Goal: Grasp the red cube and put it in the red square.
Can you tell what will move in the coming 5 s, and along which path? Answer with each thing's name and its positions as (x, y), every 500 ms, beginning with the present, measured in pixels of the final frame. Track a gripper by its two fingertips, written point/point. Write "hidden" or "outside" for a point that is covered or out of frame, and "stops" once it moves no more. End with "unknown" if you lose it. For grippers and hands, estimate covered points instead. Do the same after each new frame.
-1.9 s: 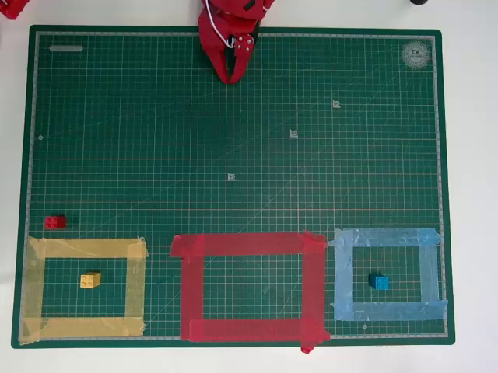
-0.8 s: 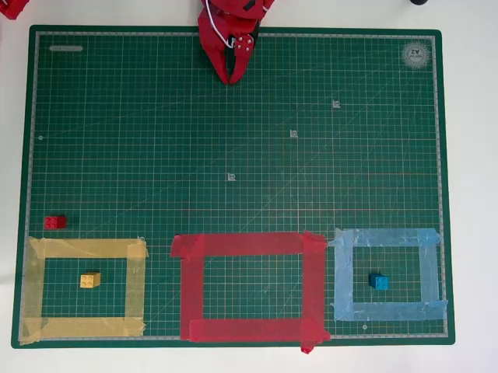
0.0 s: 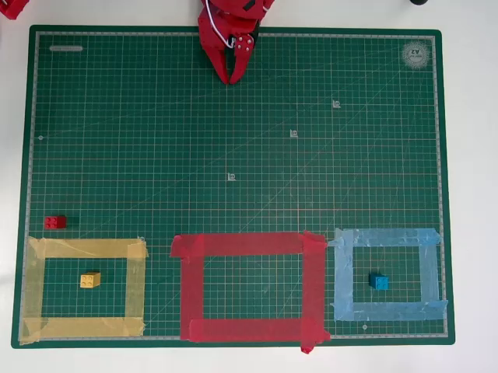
gripper: (228, 84)/(229, 84) (228, 84)/(229, 84) (228, 84)/(229, 84) (222, 80)/(223, 81) (84, 216)/(85, 217) (31, 226)/(32, 227) (53, 207)/(53, 208) (53, 200)/(54, 201) (35, 212)/(42, 220) (35, 219)/(48, 235) (37, 221)/(51, 238)

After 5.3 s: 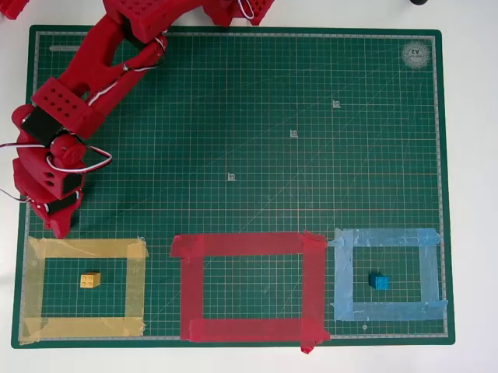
red cube: (55, 222) (55, 222) (55, 222) (54, 222) (54, 222) (87, 235) (165, 262) (218, 259) (233, 262) (220, 265) (223, 258)
gripper: (40, 220)/(54, 237) (44, 219)/(58, 236) (44, 219)/(57, 235) (44, 219)/(54, 231) (43, 219)/(52, 229) (49, 239)/(60, 248) (158, 263)/(173, 268) (237, 248)/(251, 248) (221, 275)/(235, 276) (205, 280)/(219, 283) (226, 251)/(237, 259)

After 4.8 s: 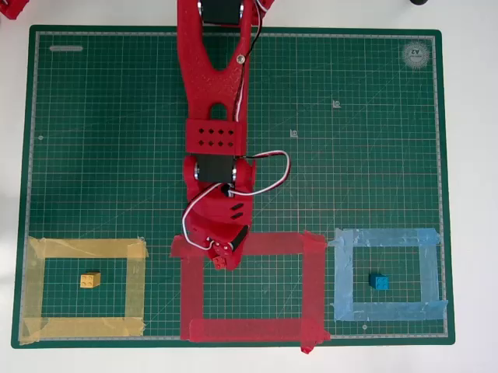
red cube: (219, 263) (227, 251) (218, 281) (216, 279) (212, 280) (208, 281) (216, 278) (227, 275) (237, 272) stops
gripper: (214, 262)/(226, 269) (225, 249)/(236, 256) (211, 283)/(227, 286) (209, 281)/(223, 283) (209, 282)/(223, 283) (203, 281)/(217, 283) (199, 280)/(213, 282) (216, 276)/(230, 277) (232, 271)/(247, 272) (232, 272)/(251, 272) (232, 279)/(252, 280)

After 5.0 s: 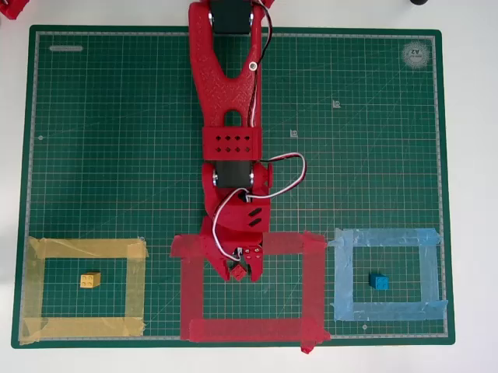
gripper: (232, 279)/(252, 280) (223, 304)/(252, 305) (219, 168)/(245, 169) (224, 140)/(246, 141) (224, 124)/(245, 125) (227, 96)/(246, 98) (228, 84)/(229, 84) stops

